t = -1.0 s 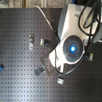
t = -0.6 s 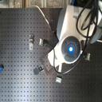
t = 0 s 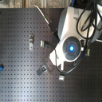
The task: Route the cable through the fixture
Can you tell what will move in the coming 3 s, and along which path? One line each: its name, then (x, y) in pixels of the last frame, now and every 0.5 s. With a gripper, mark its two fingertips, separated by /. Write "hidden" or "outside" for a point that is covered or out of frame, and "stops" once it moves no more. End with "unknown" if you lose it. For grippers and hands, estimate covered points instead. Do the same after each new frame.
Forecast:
white cable with colored tape: (64, 38) (63, 37) (62, 36) (61, 36) stops
robot's right gripper: (62, 49)/(63, 48) (61, 46)/(62, 46) (59, 43)/(60, 42) (56, 43)/(57, 42) (56, 42)/(57, 42) (58, 41)/(58, 41) (57, 41)/(58, 40)

